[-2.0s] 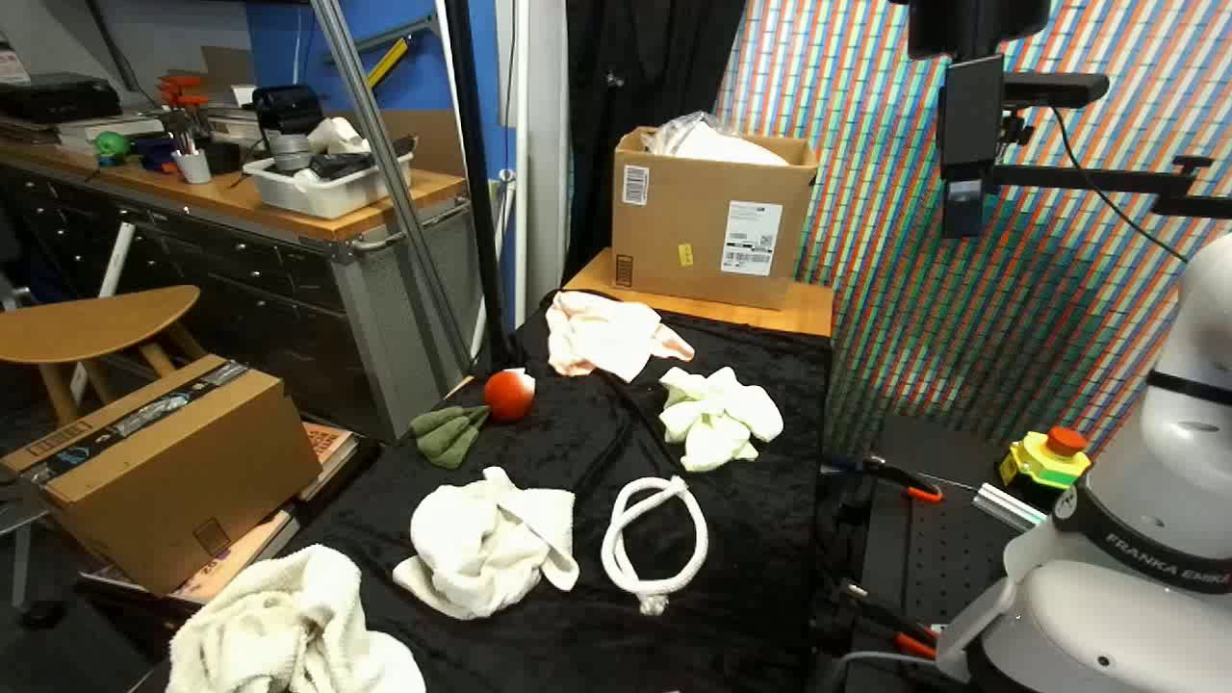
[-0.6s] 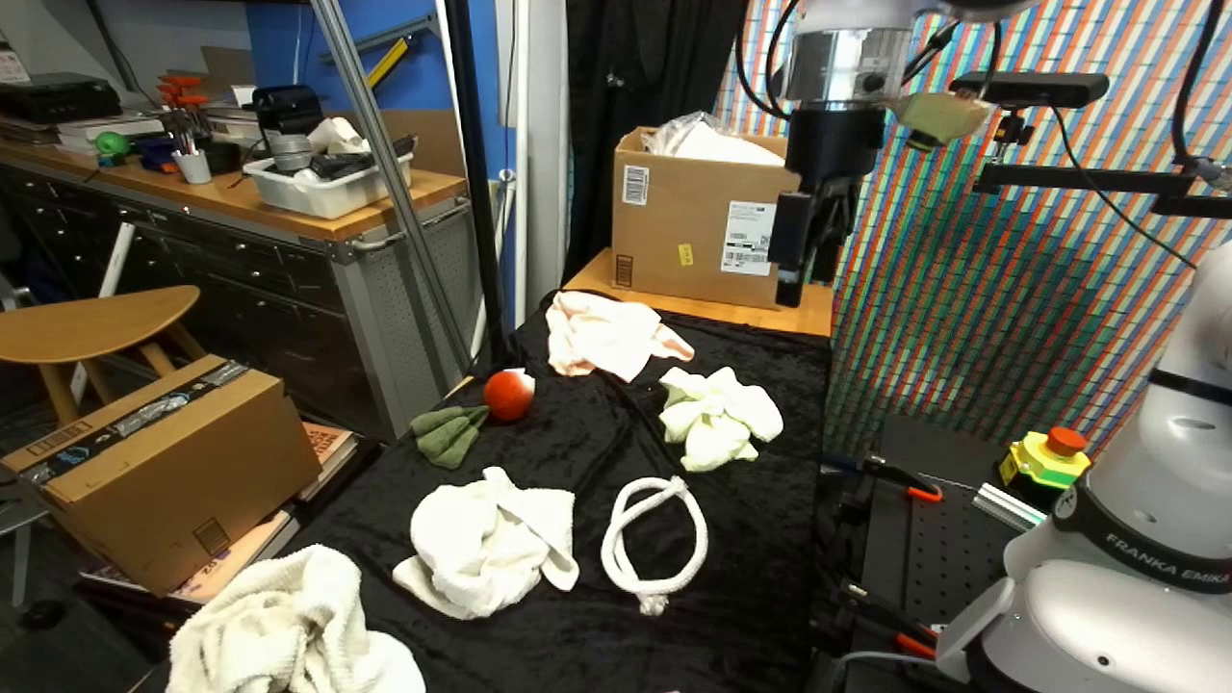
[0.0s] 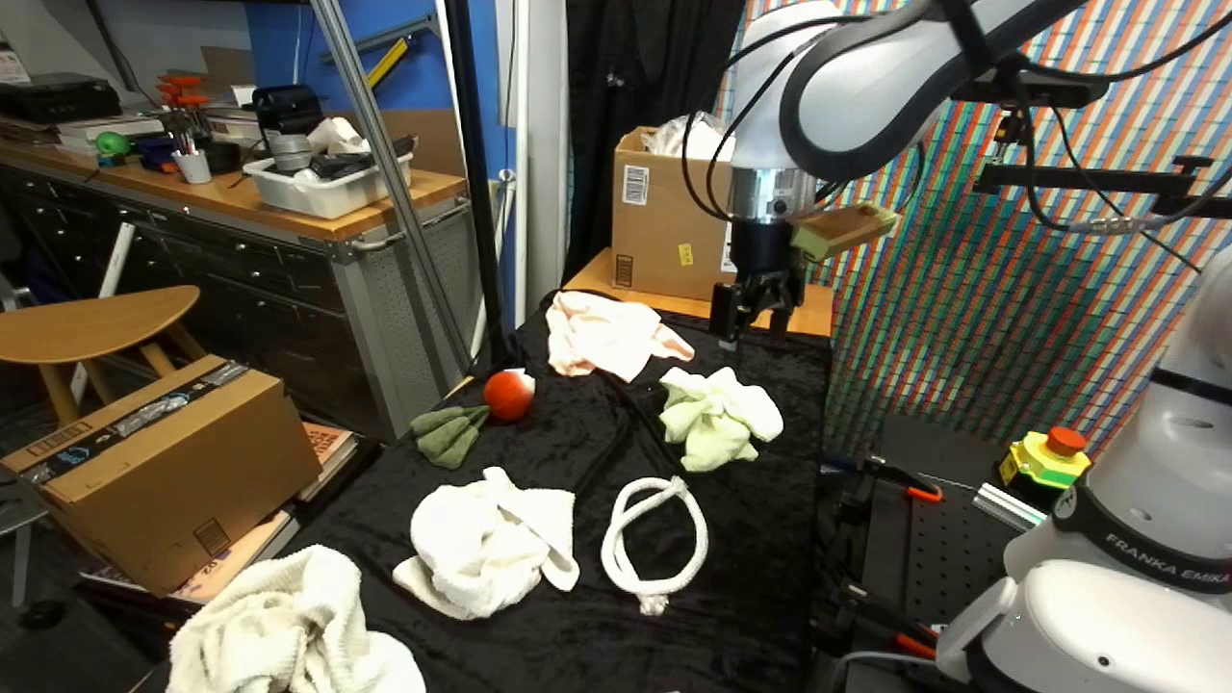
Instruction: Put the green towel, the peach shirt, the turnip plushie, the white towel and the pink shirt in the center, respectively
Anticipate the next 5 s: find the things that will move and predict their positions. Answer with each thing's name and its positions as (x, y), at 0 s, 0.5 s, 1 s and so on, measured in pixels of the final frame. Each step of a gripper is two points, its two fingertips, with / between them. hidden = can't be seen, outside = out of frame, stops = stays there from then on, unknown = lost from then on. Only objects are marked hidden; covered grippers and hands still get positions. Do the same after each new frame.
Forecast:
light green towel: (718, 418) (718, 418) (718, 418) (718, 419) (720, 421) (724, 423) (722, 421) (716, 415) (704, 430) (693, 448) (689, 496)
gripper: (774, 342)/(733, 366) (765, 378)/(724, 401) (744, 386)/(703, 407) (740, 391)/(699, 413) (742, 403)/(702, 425) (734, 422)/(713, 435) (727, 424)/(722, 427) (724, 397)/(720, 400) (713, 385)/(710, 389) (704, 425)/(703, 432) (689, 411)/(681, 445)

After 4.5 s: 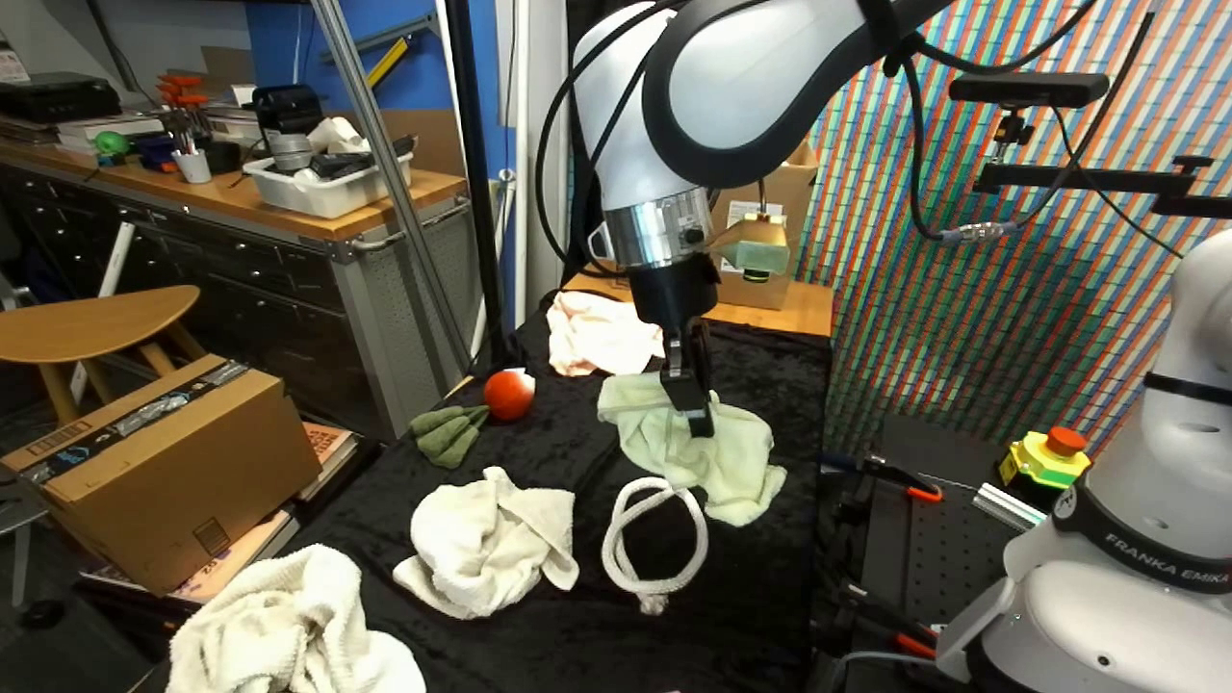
light green towel: (693, 445) (689, 493) (685, 541) (683, 560) stops
gripper: (705, 423)/(704, 429) (690, 413)/(683, 445) (659, 349)/(636, 382) (642, 286)/(614, 308) (621, 285)/(591, 302) (616, 301)/(585, 318) (616, 309)/(584, 326) (623, 321)/(590, 339) (620, 324)/(586, 340) (601, 318)/(566, 332) (598, 320)/(571, 331)

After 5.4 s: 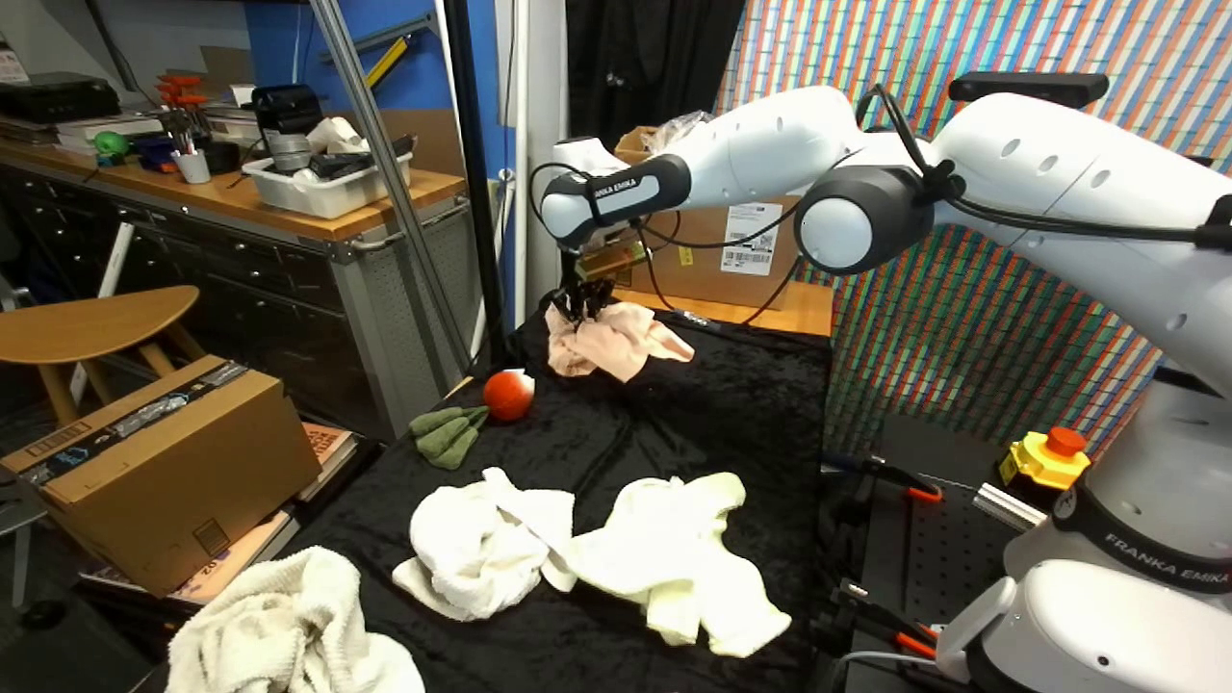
peach shirt: (610, 339) (610, 335) (612, 332) (622, 340) (632, 347) (649, 368) (687, 418) (682, 439) (659, 513) (649, 550) (649, 552)
gripper: (594, 327)/(582, 332) (596, 326)/(593, 328) (602, 300)/(598, 302) (615, 292)/(612, 293) (622, 291)/(619, 293) (643, 322)/(642, 325) (695, 371)/(696, 376) (684, 378)/(684, 384) (670, 360)/(666, 373) (677, 329)/(656, 367) (630, 311)/(596, 351)

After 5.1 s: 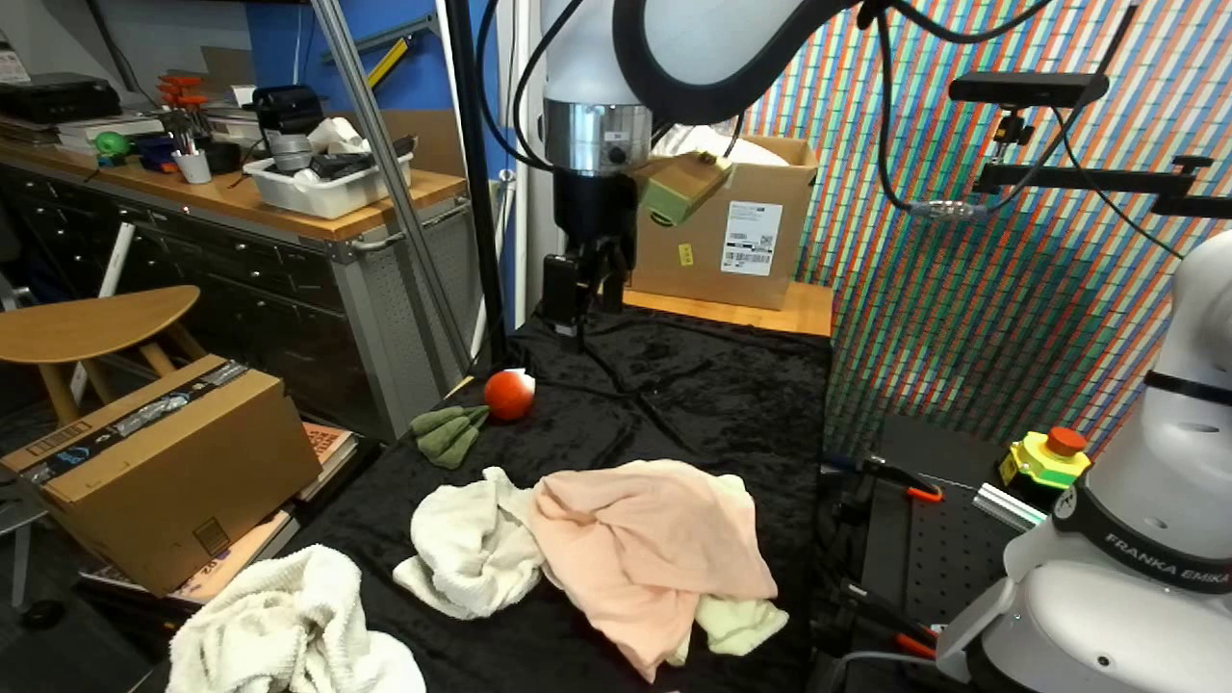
red turnip plushie with green leaves: (475, 416) (475, 416) (475, 416) (475, 416) (475, 416) (475, 416) (474, 416) (472, 418) (477, 414) (491, 420) (506, 428)
gripper: (610, 311)/(575, 349) (557, 322)/(517, 356) (540, 321)/(501, 353) (539, 336)/(501, 366) (532, 355)/(496, 384) (534, 359)/(497, 387) (534, 365)/(494, 392) (533, 373)/(492, 399) (526, 386)/(500, 400) (518, 388)/(508, 394) (526, 388)/(517, 394)

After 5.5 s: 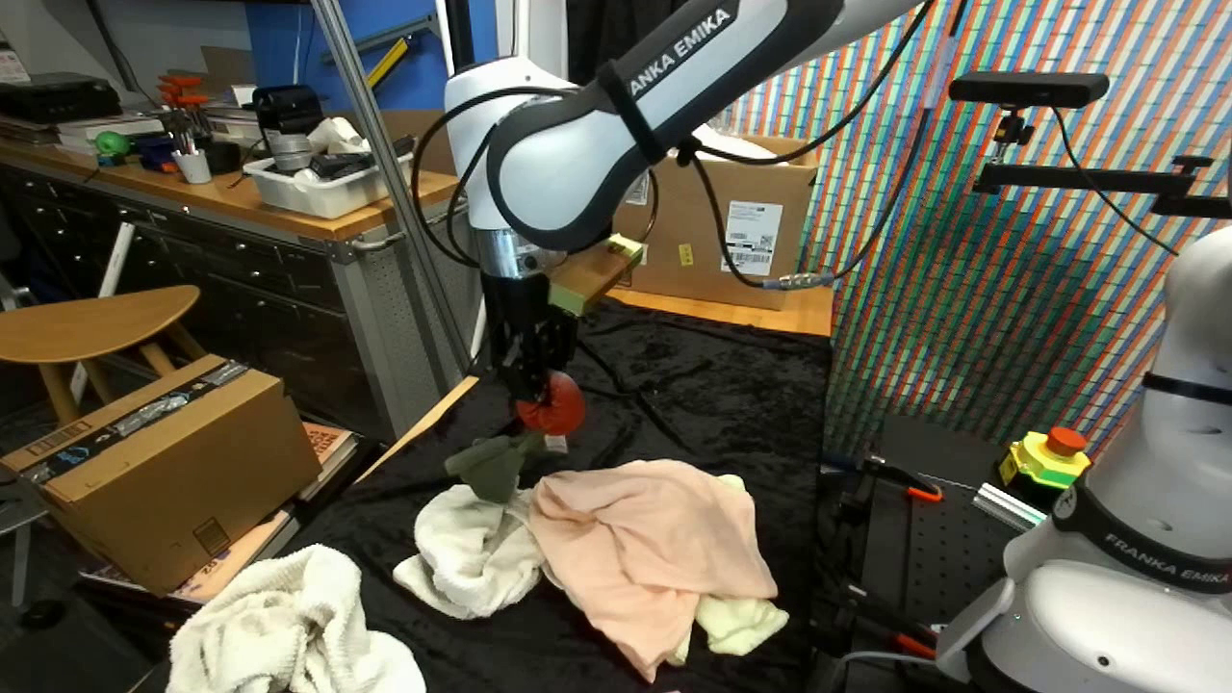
red turnip plushie with green leaves: (520, 435) (553, 470) (560, 484) (560, 492) (560, 500) stops
gripper: (559, 397)/(551, 406) (582, 419)/(576, 430) (559, 430)/(553, 441) (553, 432)/(535, 457) (561, 413)/(522, 463) (554, 415)/(513, 468) (521, 430)/(483, 499) (457, 472)/(416, 560) (394, 528)/(341, 633) (340, 567)/(270, 681) (305, 618)/outside

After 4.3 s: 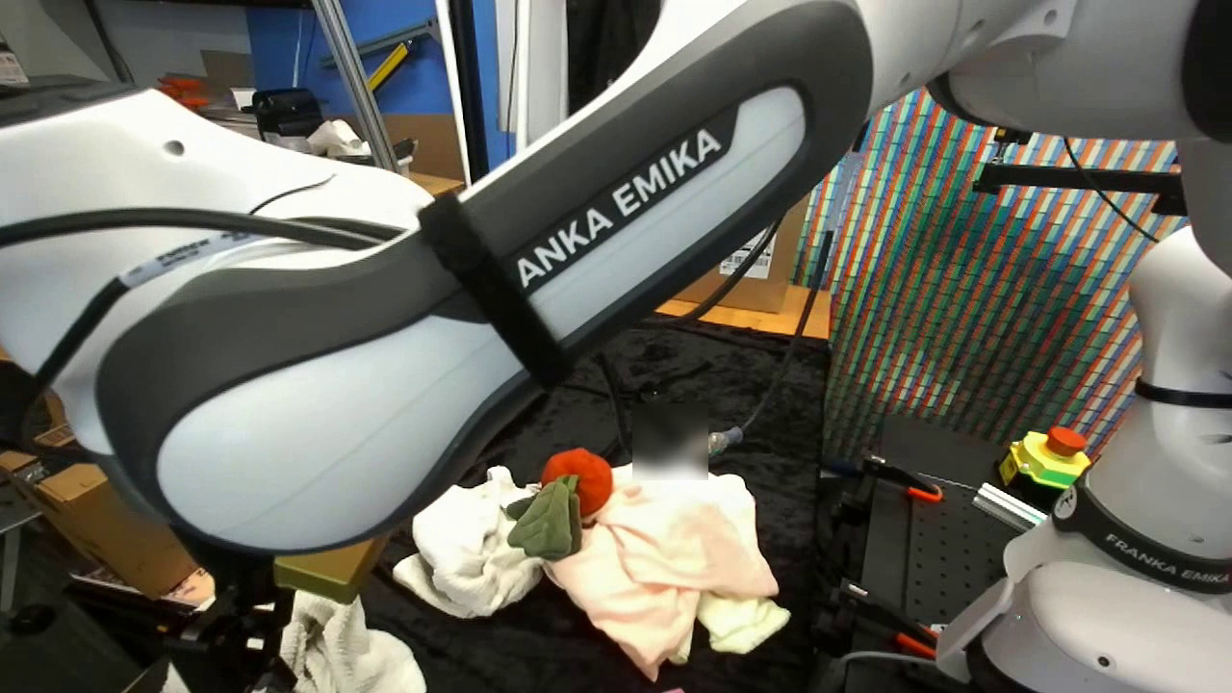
white textured towel: (291, 639) (291, 639) (291, 639) (291, 639) (291, 641) (292, 642) (298, 617) (307, 569) (316, 520) (414, 448) (531, 425)
gripper: (354, 556)/(287, 668) (317, 598)/outside (293, 646)/outside (299, 607)/outside (325, 582)/(264, 674) (331, 593)/(288, 659) (322, 611)/(311, 628) (351, 561)/(344, 573) (330, 430)/(321, 442) (407, 348)/(398, 359) (536, 327)/(531, 339)

